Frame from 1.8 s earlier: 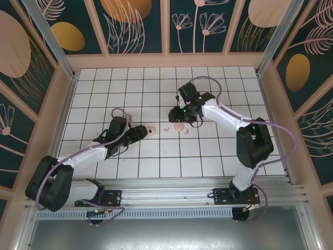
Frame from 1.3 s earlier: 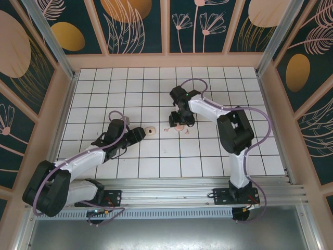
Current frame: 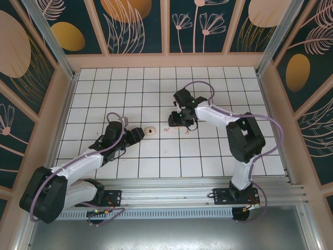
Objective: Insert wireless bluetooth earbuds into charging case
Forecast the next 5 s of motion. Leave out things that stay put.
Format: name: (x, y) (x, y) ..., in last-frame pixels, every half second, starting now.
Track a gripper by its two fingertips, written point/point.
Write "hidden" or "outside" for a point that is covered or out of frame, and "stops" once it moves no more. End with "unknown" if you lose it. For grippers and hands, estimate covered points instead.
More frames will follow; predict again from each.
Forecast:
pink round charging case: (178, 123) (178, 121) (177, 120) hidden hidden (166, 113) (160, 113) hidden (157, 112) (158, 111) (162, 113)
robot's left gripper: (135, 135)/(142, 131) (136, 129)/(143, 126) (138, 127)/(144, 125) (139, 124)/(145, 123) (142, 122)/(148, 122) (147, 119)/(152, 121) (152, 113)/(157, 117) (153, 113)/(157, 116) (155, 113)/(157, 115) (157, 113)/(158, 115) (160, 115)/(161, 116)
robot's right gripper: (171, 125)/(179, 124) (168, 119)/(175, 120) (165, 117)/(171, 118) (165, 115)/(170, 117) (163, 113)/(168, 115) (163, 110)/(167, 113) (157, 110)/(160, 113) (152, 113)/(156, 116) (152, 112)/(156, 115) (166, 105)/(171, 106) (173, 111)/(176, 101)

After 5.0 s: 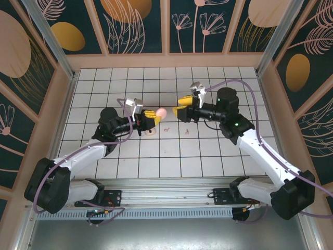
pink round charging case: (161, 113) (165, 117) (166, 119) stops
robot's left gripper: (159, 115)/(160, 116) (164, 118)/(164, 120) (165, 119)/(166, 122) (165, 117)/(166, 125) (164, 118)/(166, 129) (166, 121)/(167, 128) (166, 121)/(167, 129) (166, 124)/(166, 127) (166, 123)/(166, 126) (166, 122)/(166, 125) (166, 120)/(167, 126)
robot's right gripper: (173, 110)/(178, 102) (167, 118)/(167, 108) (167, 123)/(167, 117) (168, 123)/(168, 120) (166, 124)/(166, 120) (166, 125)/(166, 122) (166, 125)/(166, 121) (166, 125)/(166, 121) (170, 125)/(170, 118) (168, 126)/(167, 117) (167, 120)/(167, 119)

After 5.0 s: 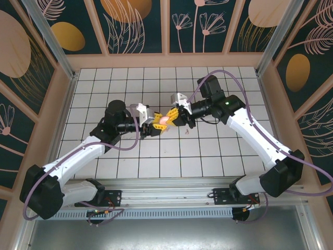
robot's left gripper: (166, 120)/(167, 126) (166, 119)/(167, 125) (166, 120)/(167, 123) (166, 120)/(167, 123) (165, 123)/(166, 126) (162, 128)/(163, 130) stops
robot's right gripper: (167, 120)/(167, 119) (167, 120)/(167, 118) (168, 122)/(167, 115) (172, 112)/(174, 104) (177, 106)/(181, 99) (184, 124)/(191, 123) (179, 127)/(186, 125) (177, 130)/(183, 128) (179, 130)/(185, 128) (182, 132)/(190, 131) (182, 127)/(189, 125)

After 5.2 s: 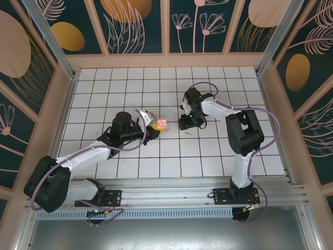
pink round charging case: (162, 124) (162, 124) (162, 124) (162, 124) (162, 124) (162, 123) (162, 122) (162, 121) (161, 119) stops
robot's left gripper: (161, 126)/(162, 128) (161, 126)/(162, 129) (161, 126)/(162, 128) (161, 127)/(162, 129) (161, 127)/(162, 129) (160, 127)/(162, 129) (160, 126)/(162, 128) (162, 123)/(163, 125) (161, 121)/(163, 124) (160, 119)/(162, 122) (160, 118)/(161, 121)
robot's right gripper: (182, 129)/(189, 127) (184, 137)/(190, 135) (182, 131)/(188, 130) (183, 133)/(188, 131) (183, 134)/(188, 132) (185, 135)/(189, 133) (185, 132)/(187, 131) (177, 114)/(180, 114) (170, 112)/(172, 112) (166, 112)/(168, 112) (164, 114)/(166, 113)

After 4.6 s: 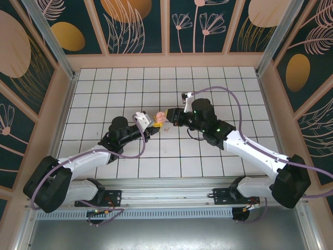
robot's right gripper: (166, 112)/(168, 112) (164, 114)/(166, 113) (162, 115)/(164, 115) (164, 109)/(166, 109) (162, 111)/(165, 111) (161, 112)/(164, 112) (160, 113)/(163, 113) (157, 113)/(163, 113) (159, 111)/(166, 110) (160, 111)/(168, 111) (161, 112)/(169, 113)

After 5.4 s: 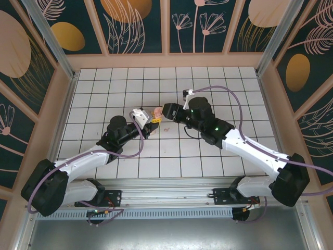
pink round charging case: (158, 113) (159, 113) (159, 114) (155, 113) (149, 111) (142, 109) (133, 110) (129, 116) (126, 115) stops
pink earbud: (158, 114) (159, 115) (159, 116) (155, 114) (149, 111) (143, 110) (134, 110) (130, 116) (127, 116) stops
robot's left gripper: (158, 115)/(160, 117) (158, 115)/(160, 118) (159, 117)/(161, 119) (159, 116)/(160, 118) (155, 117)/(157, 118) (143, 112)/(145, 113) (134, 113)/(136, 113) (130, 119)/(132, 119) (127, 118)/(129, 118) stops
robot's right gripper: (163, 108)/(170, 109) (162, 111)/(168, 112) (163, 113)/(168, 114) (164, 112)/(171, 113) (173, 111)/(181, 112) (171, 116)/(179, 117) (162, 119)/(171, 118) (160, 124)/(167, 122) (159, 128)/(167, 126) (160, 129)/(167, 127) (162, 130)/(169, 128)

